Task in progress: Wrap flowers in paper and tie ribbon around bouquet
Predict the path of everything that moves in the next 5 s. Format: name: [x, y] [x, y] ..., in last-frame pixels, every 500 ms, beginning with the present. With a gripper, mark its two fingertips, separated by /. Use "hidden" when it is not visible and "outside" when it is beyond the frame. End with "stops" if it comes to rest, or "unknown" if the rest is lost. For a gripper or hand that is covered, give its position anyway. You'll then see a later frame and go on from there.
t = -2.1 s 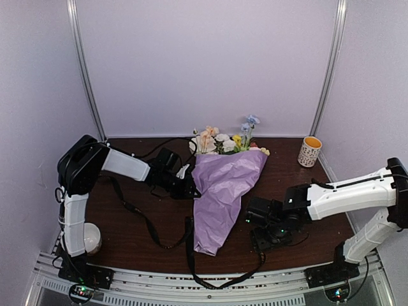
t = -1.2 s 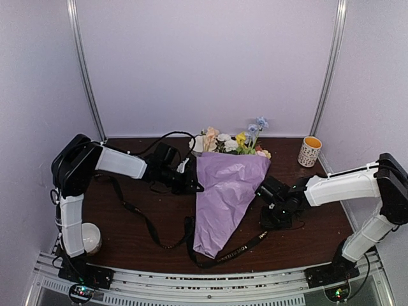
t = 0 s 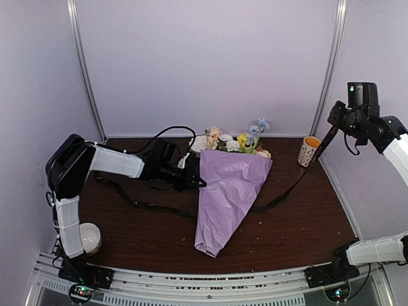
black ribbon with gold lettering: [223, 201] [207, 198] [201, 205] [200, 205] [200, 205] [201, 205] [216, 190] [225, 192] stops
robot's left gripper: [206, 186]/[206, 186] [207, 192]/[207, 192] [195, 197]/[206, 193] [121, 168]/[139, 159] [96, 183]/[110, 171] [108, 178]/[108, 178] [175, 117]/[175, 117] [219, 150]/[219, 150] [224, 157]/[224, 157] [224, 156]/[224, 156] [216, 153]/[224, 156]
robot's right gripper: [336, 115]/[336, 115] [225, 146]/[225, 146] [218, 190]/[218, 190] [217, 192]/[217, 192] [217, 192]/[217, 192] [218, 192]/[218, 192] [219, 184]/[219, 184] [217, 158]/[219, 159] [226, 154]/[234, 159] [217, 169]/[224, 171] [235, 174]/[235, 174]

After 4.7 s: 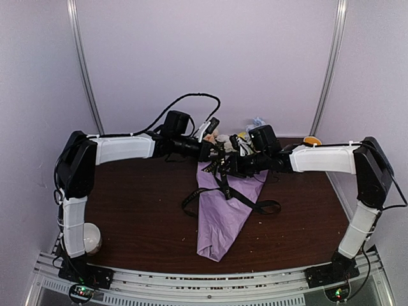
black ribbon with gold lettering: [226, 192] [229, 193] [229, 194] [229, 194] [223, 190] [216, 185] [212, 194] [212, 196] [212, 196] [211, 196] [212, 187]
robot's left gripper: [224, 156]/[224, 156] [211, 160]/[217, 163] [208, 174]/[217, 180] [210, 178]/[210, 179] [206, 158]/[206, 158] [177, 130]/[177, 130] [150, 161]/[159, 166] [223, 179]/[223, 200] [233, 190]/[233, 204] [230, 201]/[230, 203] [225, 170]/[225, 170]
robot's right gripper: [219, 170]/[222, 171] [239, 174]/[239, 174] [237, 174]/[237, 174] [237, 174]/[237, 174] [237, 178]/[237, 178] [238, 183]/[238, 183] [237, 183]/[237, 183] [237, 183]/[237, 183] [235, 185]/[236, 185] [235, 187]/[235, 187] [232, 195]/[237, 196]

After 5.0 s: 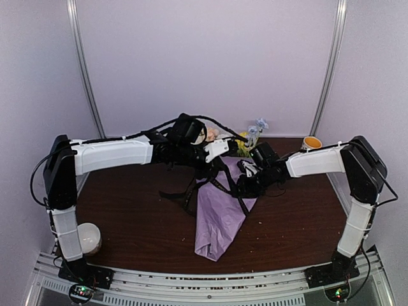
black ribbon with gold lettering: [212, 187] [215, 189] [218, 191] [218, 191] [217, 191] [215, 189] [215, 190] [214, 192] [214, 194] stops
robot's left gripper: [225, 170]/[225, 170] [224, 169]/[224, 169] [225, 168]/[225, 168] [223, 166]/[223, 166] [220, 166]/[220, 166] [216, 170]/[216, 170] [215, 169]/[215, 169] [211, 166]/[211, 166] [206, 163]/[214, 172] [177, 180]/[183, 188] [180, 199]/[185, 205]
robot's right gripper: [232, 195]/[237, 196] [232, 211]/[237, 210] [244, 188]/[249, 188] [219, 199]/[224, 198] [231, 186]/[238, 186] [218, 187]/[226, 186] [213, 185]/[220, 184] [220, 185]/[220, 185] [221, 201]/[221, 201] [225, 203]/[225, 203] [225, 203]/[225, 203]

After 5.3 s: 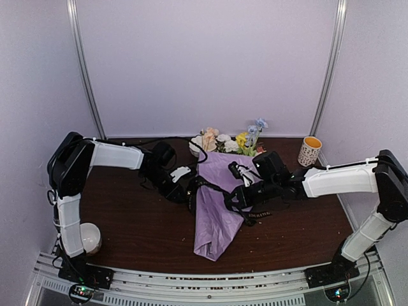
bouquet wrapped in purple paper: [227, 182] [227, 182] [227, 182] [227, 182] [227, 182] [227, 182] [226, 181] [225, 181] [225, 181] [227, 180] [235, 177]
black ribbon with gold lettering: [214, 196] [218, 193] [208, 193] [214, 196] [214, 196] [214, 195] [209, 191] [202, 187] [200, 185] [212, 181] [226, 199]
robot's left gripper: [184, 200]/[185, 201] [166, 187]/[166, 187] [151, 177]/[151, 177] [165, 183]/[171, 196] [191, 183]/[195, 199] [189, 177]/[193, 189] [174, 175]/[174, 175] [179, 167]/[179, 167] [184, 166]/[184, 166] [172, 162]/[172, 162] [145, 187]/[145, 187]
robot's right gripper: [226, 202]/[226, 202] [234, 190]/[235, 190] [256, 189]/[256, 189] [253, 190]/[254, 190] [253, 189]/[253, 189] [253, 189]/[253, 189] [258, 182]/[258, 182] [234, 159]/[234, 159] [222, 161]/[222, 161] [281, 162]/[281, 162] [341, 210]/[341, 210]

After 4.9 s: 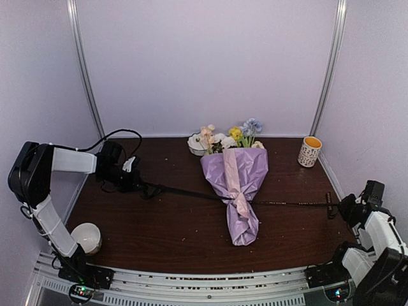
black ribbon with gold lettering: [226, 198] [225, 202] [220, 198] [219, 195] [228, 195] [236, 195] [242, 198] [242, 209] stops
robot's left gripper: [145, 188]/[145, 188] [140, 193]/[140, 193] [144, 187]/[144, 187] [200, 148]/[200, 148] [207, 148]/[207, 148] [207, 146]/[207, 146] [201, 177]/[201, 177] [203, 208]/[199, 226] [217, 174]/[215, 194] [222, 174]/[222, 187] [222, 181]/[222, 181]
robot's right gripper: [341, 207]/[341, 207] [335, 221]/[335, 221] [335, 217]/[335, 217] [295, 200]/[300, 203] [234, 192]/[252, 183] [212, 182]/[219, 177] [226, 177]/[226, 177] [223, 181]/[223, 181] [221, 182]/[221, 181] stops

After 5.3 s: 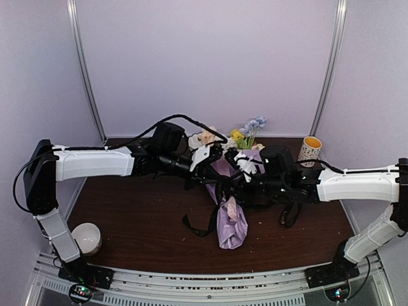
black ribbon with gold lettering: [241, 209] [241, 209] [241, 209] [234, 194] [227, 183] [224, 190] [222, 194] stops
robot's left gripper: [222, 180]/[222, 180] [222, 181]/[222, 181] [224, 183]/[224, 183] [224, 183]/[224, 183] [222, 195]/[222, 195] [221, 195]/[221, 195] [221, 190]/[221, 190] [220, 190]/[220, 190] [220, 190]/[220, 190] [201, 169]/[207, 180] [202, 183]/[202, 183]
robot's right gripper: [222, 188]/[229, 181] [270, 185]/[288, 182] [297, 209]/[312, 212] [302, 189]/[302, 189] [195, 115]/[195, 115] [186, 148]/[205, 147] [224, 174]/[234, 169] [218, 184]/[224, 181] [221, 184]/[221, 184] [229, 182]/[229, 182] [229, 182]/[229, 182]

